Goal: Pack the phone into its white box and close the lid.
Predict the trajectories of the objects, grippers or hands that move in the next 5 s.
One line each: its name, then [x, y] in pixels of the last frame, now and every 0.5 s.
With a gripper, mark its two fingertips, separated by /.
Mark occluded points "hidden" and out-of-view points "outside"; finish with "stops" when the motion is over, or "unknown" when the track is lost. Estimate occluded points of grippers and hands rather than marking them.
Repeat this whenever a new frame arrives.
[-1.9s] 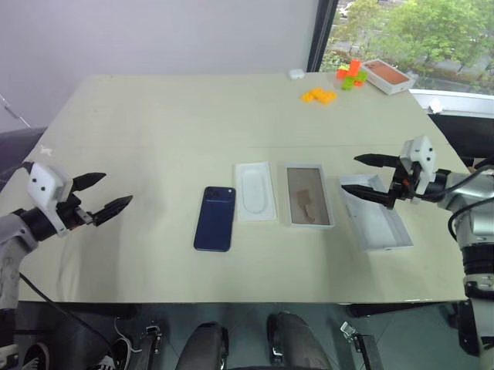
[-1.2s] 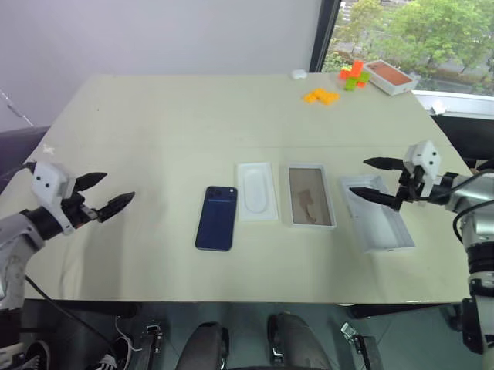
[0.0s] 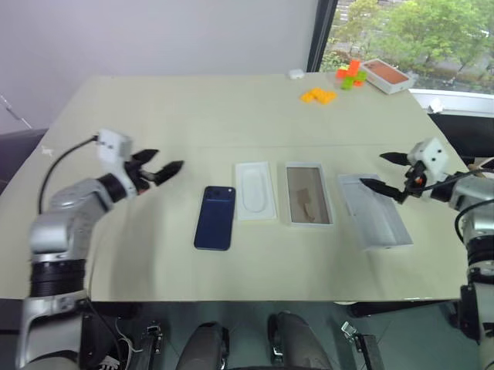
white insert tray: [255, 191] [255, 191] [255, 191] [255, 191] [255, 187] [262, 163] [284, 174] [289, 169] [238, 152] [234, 147] [238, 145]
white box base with brown interior: [310, 196] [310, 196] [310, 196] [310, 196] [310, 196] [310, 196] [311, 195] [312, 195] [312, 195] [306, 195] [278, 198]
left gripper: [159, 150]/[184, 162] [227, 161]/[242, 156] [238, 164]/[251, 160] [242, 170]/[255, 163] [244, 172]/[247, 170] [248, 149]/[250, 147] [274, 159]/[276, 158] [276, 154]/[279, 152] [223, 141]/[224, 136] [218, 136]/[219, 132] [222, 134]/[224, 129]
right gripper: [379, 155]/[359, 179] [316, 153]/[303, 187] [308, 161]/[297, 194] [309, 160]/[297, 193] [306, 160]/[294, 193] [310, 160]/[297, 192] [337, 159]/[325, 190] [330, 169]/[318, 199] [297, 209]/[294, 236] [295, 220]/[291, 225] [267, 225]/[263, 231]

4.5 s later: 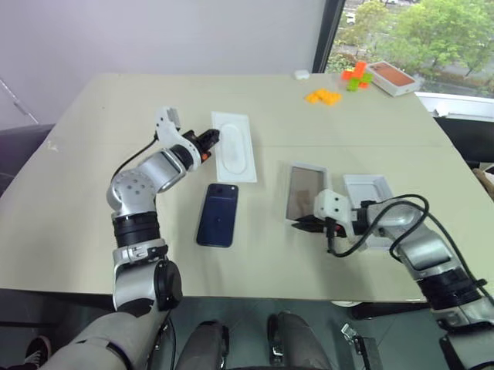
white insert tray: [234, 147] [238, 145] [255, 150] [270, 178] [271, 193] [275, 198] stops
white box base with brown interior: [306, 195] [278, 198] [274, 200] stops
left gripper: [218, 136]/[219, 132] [222, 134]/[224, 129] [237, 138]/[239, 134] [255, 163]/[258, 160] [259, 179]/[261, 176] [265, 184]/[268, 180] [263, 182]/[276, 173] [239, 155]/[257, 154] [208, 125]/[232, 137] [200, 145]/[220, 162] [192, 166]/[208, 188]
right gripper: [295, 220]/[291, 225] [267, 225]/[263, 231] [266, 198]/[262, 226] [309, 181]/[302, 211] [319, 176]/[311, 205] [319, 172]/[310, 201] [317, 171]/[307, 200] [301, 168]/[294, 189] [279, 169]/[276, 177] [271, 176]/[270, 181] [264, 182]/[264, 185]

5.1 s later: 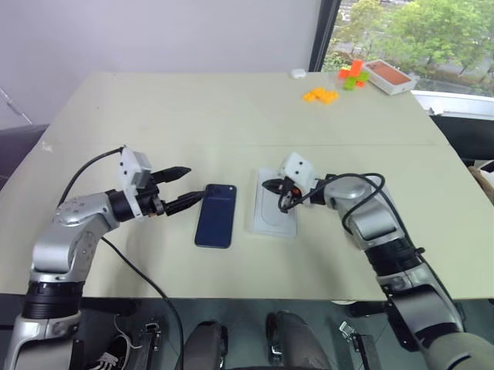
white insert tray: [275, 202] [276, 202] [276, 202] [276, 202] [276, 202] [277, 201] [295, 206] [298, 207] [297, 207] [294, 207] [292, 206]
white box base with brown interior: [276, 203] [276, 203] [276, 203] [276, 203] [276, 202] [277, 202] [295, 207] [298, 208] [297, 208] [294, 208] [292, 207]
left gripper: [191, 170]/[206, 193] [189, 171]/[205, 195] [188, 174]/[203, 197] [185, 175]/[200, 199] [183, 174]/[198, 197] [182, 173]/[197, 196] [182, 172]/[197, 195] [175, 173]/[191, 191] [179, 190]/[196, 195] [195, 213]/[211, 208] [196, 213]/[213, 207]
right gripper: [262, 183]/[263, 186] [269, 188]/[268, 200] [270, 189]/[265, 214] [269, 203]/[265, 232] [272, 224]/[272, 238] [275, 225]/[275, 236] [293, 230]/[293, 244] [283, 204]/[283, 235] [257, 194]/[255, 208] [238, 210]/[238, 212] [233, 216]/[233, 219]

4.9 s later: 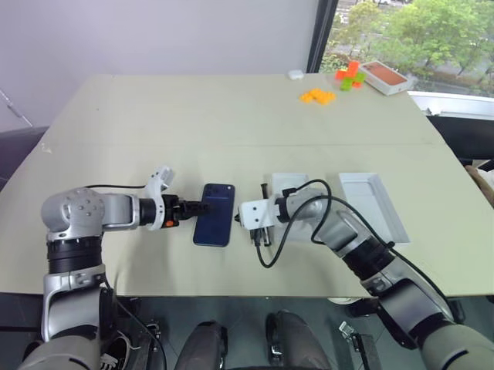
dark blue phone: [214, 216] [211, 214] [208, 210] [205, 212] [204, 213] [205, 214] [208, 216] [211, 217] [215, 215] stops
left gripper: [196, 213]/[213, 207] [196, 213]/[213, 207] [202, 210]/[218, 203] [200, 213]/[215, 207] [192, 218]/[205, 214] [188, 217]/[201, 211] [186, 215]/[199, 207] [184, 214]/[197, 203] [193, 214]/[205, 204] [199, 214]/[212, 202] [201, 212]/[214, 201]
right gripper: [235, 217]/[235, 219] [228, 216]/[228, 218] [225, 216]/[225, 218] [223, 216]/[223, 218] [223, 216]/[223, 218] [225, 213]/[225, 215] [227, 209]/[227, 211] [228, 205]/[228, 207] [232, 211]/[232, 213] stops

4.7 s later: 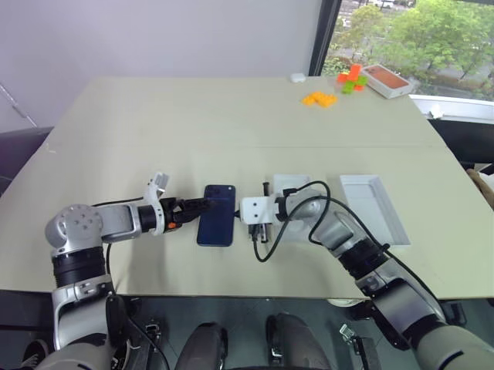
left gripper: [200, 214]/[214, 202] [201, 211]/[213, 200] [202, 209]/[213, 198] [202, 214]/[214, 202] [204, 210]/[214, 196] [205, 205]/[215, 191] [206, 208]/[216, 193] [208, 214]/[216, 199] [209, 208]/[219, 194] [212, 211]/[221, 202] [214, 215]/[221, 210]

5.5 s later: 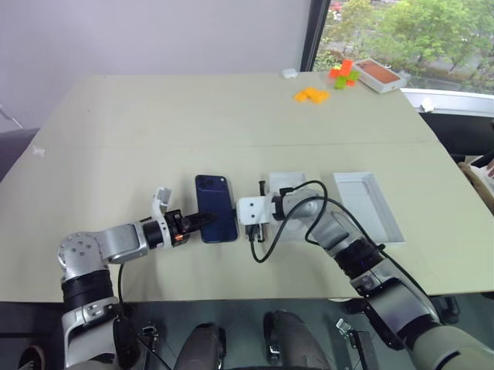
dark blue phone: [216, 209] [201, 191] [201, 188] [205, 190] [207, 191] [204, 188] [202, 180] [212, 177] [232, 177] [249, 184] [255, 195]
white insert tray: [290, 206] [296, 206] [298, 205] [294, 205] [285, 203] [272, 198] [259, 194] stops
white box base with brown interior: [290, 207] [296, 207] [298, 206] [294, 206] [285, 203] [272, 198] [259, 195] stops
left gripper: [213, 220]/[217, 217] [200, 203]/[204, 199] [201, 201]/[205, 197] [205, 203]/[208, 199] [208, 204]/[211, 201] [205, 200]/[209, 197] [204, 192]/[207, 189] [212, 190]/[216, 186] [230, 189]/[233, 186] [247, 191]/[251, 188] [253, 195]/[258, 192]
right gripper: [231, 211]/[231, 214] [242, 187]/[239, 209] [272, 203]/[272, 237] [290, 224]/[294, 250] [288, 226]/[289, 239] [271, 220]/[270, 232] [253, 217]/[252, 233] [252, 203]/[249, 229] [263, 179]/[259, 211] [280, 179]/[275, 210] [281, 178]/[275, 209]

